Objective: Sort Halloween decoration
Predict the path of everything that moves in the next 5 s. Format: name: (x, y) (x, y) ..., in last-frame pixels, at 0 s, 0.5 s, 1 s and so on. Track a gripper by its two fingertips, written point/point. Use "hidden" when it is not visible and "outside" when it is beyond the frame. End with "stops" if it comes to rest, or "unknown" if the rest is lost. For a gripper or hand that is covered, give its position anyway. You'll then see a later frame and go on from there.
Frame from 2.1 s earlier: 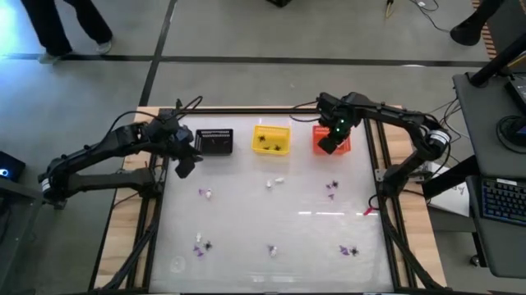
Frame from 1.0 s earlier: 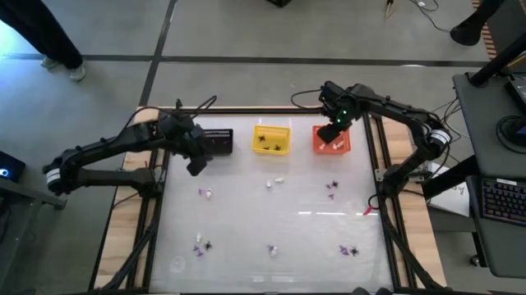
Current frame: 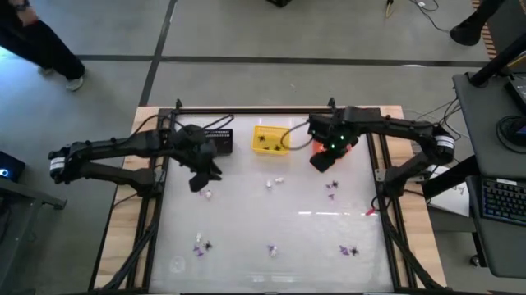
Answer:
robot's left gripper: (221, 174)/(221, 179) (219, 184)/(218, 189) (216, 183)/(214, 188) (215, 183)/(214, 189) (214, 184)/(213, 189) (214, 182)/(213, 188) (214, 183)/(213, 188) (211, 179)/(210, 184) (206, 175)/(205, 180) (209, 177)/(209, 183) (216, 157)/(217, 162)
robot's right gripper: (325, 165)/(330, 161) (336, 188)/(341, 183) (331, 196)/(336, 192) (328, 195)/(333, 192) (328, 196)/(333, 193) (330, 198)/(334, 195) (332, 197)/(332, 197) (324, 197)/(324, 197) (302, 187)/(302, 187) (273, 178)/(273, 178) (245, 157)/(245, 157)

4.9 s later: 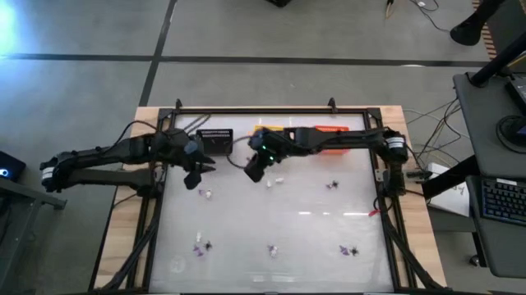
robot's left gripper: (215, 164)/(215, 169) (211, 142)/(213, 146) (209, 140)/(211, 144) (204, 147)/(206, 151) (204, 153)/(205, 157) (199, 175)/(199, 180) (198, 201)/(197, 206) (199, 212)/(198, 217) (203, 234)/(202, 239) (206, 241)/(205, 247) (208, 242)/(207, 248)
robot's right gripper: (250, 161)/(250, 161) (230, 145)/(230, 144) (223, 144)/(223, 144) (224, 142)/(225, 142) (224, 142)/(227, 139) (246, 142)/(249, 138) (256, 135)/(259, 131) (270, 138)/(274, 133) (281, 145)/(285, 140) stops

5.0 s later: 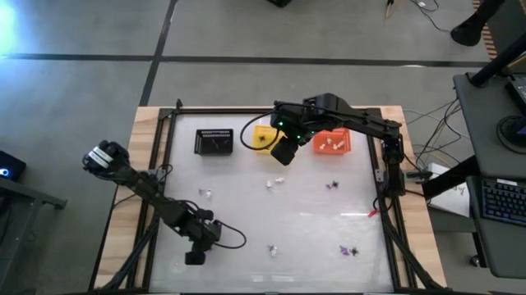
robot's left gripper: (208, 242)/(207, 248) (207, 247)/(207, 248) (207, 248)/(207, 248) (205, 252)/(205, 252) (206, 249)/(205, 254) (210, 247)/(209, 255) (208, 244)/(208, 251) (207, 245)/(207, 246) (206, 240)/(206, 240) (216, 222)/(216, 222) (233, 189)/(233, 189)

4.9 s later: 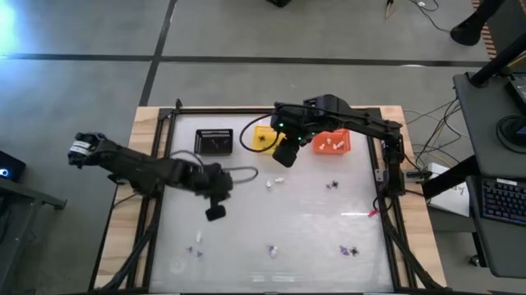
robot's left gripper: (230, 196)/(230, 196) (244, 163)/(244, 163) (254, 142)/(254, 142) (267, 132)/(267, 132) (265, 129)/(265, 130) (261, 128)/(261, 132) (239, 136)/(238, 140) (218, 139)/(218, 143) (210, 143)/(209, 147) stops
robot's right gripper: (284, 147)/(288, 142) (288, 137)/(292, 132) (290, 128)/(295, 123) (292, 119)/(298, 114) (293, 119)/(298, 113) (294, 120)/(298, 114) (304, 135)/(309, 130) (301, 157)/(304, 153) (281, 163)/(283, 159) (277, 181)/(278, 175) (277, 181)/(279, 175)

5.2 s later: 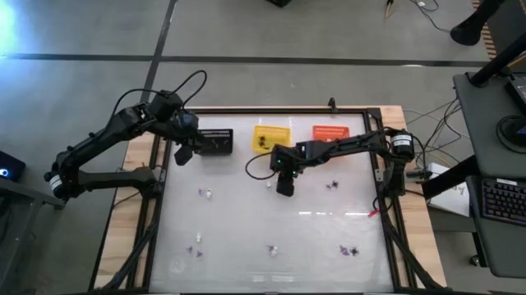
robot's right gripper: (278, 181)/(279, 175) (279, 182)/(280, 176) (278, 181)/(279, 177) (282, 180)/(282, 180) (280, 175)/(280, 175) (279, 185)/(280, 181) (281, 186)/(283, 181) (283, 182)/(283, 182) (303, 162)/(303, 161) (320, 142)/(320, 142) (327, 138)/(327, 137)

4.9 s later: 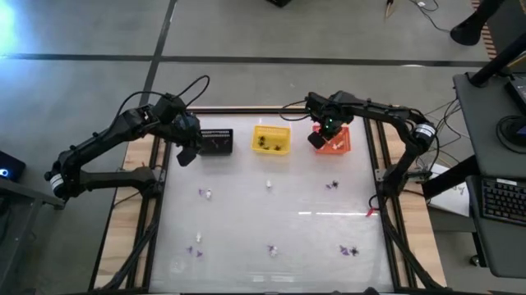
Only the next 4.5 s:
robot's left gripper: (207, 145)/(207, 149) (205, 143)/(206, 147) (200, 149)/(202, 152) (198, 171)/(199, 174) (192, 182)/(193, 186) (198, 176)/(200, 179) (199, 180)/(200, 183) (199, 185)/(201, 189) stops
robot's right gripper: (327, 137)/(327, 137) (327, 138)/(331, 134) (317, 139)/(322, 134) (313, 154)/(318, 149) (308, 172)/(314, 167) (308, 188)/(314, 182) (309, 198)/(315, 193) (310, 203)/(317, 198) stops

